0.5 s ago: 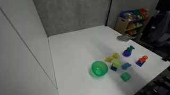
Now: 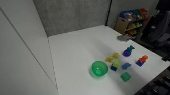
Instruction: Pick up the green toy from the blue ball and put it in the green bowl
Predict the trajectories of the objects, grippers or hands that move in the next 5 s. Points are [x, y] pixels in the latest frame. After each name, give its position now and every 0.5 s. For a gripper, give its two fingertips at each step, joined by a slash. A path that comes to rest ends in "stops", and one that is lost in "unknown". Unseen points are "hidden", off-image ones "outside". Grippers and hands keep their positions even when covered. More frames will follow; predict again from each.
gripper: [155, 28]/[151, 32] [155, 28]/[151, 32] [155, 28]/[151, 32] [155, 28]/[151, 32] [152, 28]/[148, 32] [145, 31]/[141, 35] [143, 37]/[138, 40] [138, 39]/[132, 42] [134, 43]/[129, 45] [134, 45]/[129, 48] [133, 46]/[130, 48]

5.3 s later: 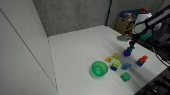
dark green toy figure: [130, 49] [128, 44] [121, 46] [113, 49] [110, 58] [106, 66] [102, 68] [98, 69] [97, 70] stops
gripper: [132, 46]/[131, 47] [129, 42]/[128, 42] [121, 38]/[120, 38] [114, 46]/[114, 47] [111, 57]/[110, 58] [107, 63]/[107, 64] [107, 63]/[106, 65] [108, 60]/[106, 66] [114, 51]/[111, 56] [126, 40]/[121, 45] [139, 32]/[132, 35]

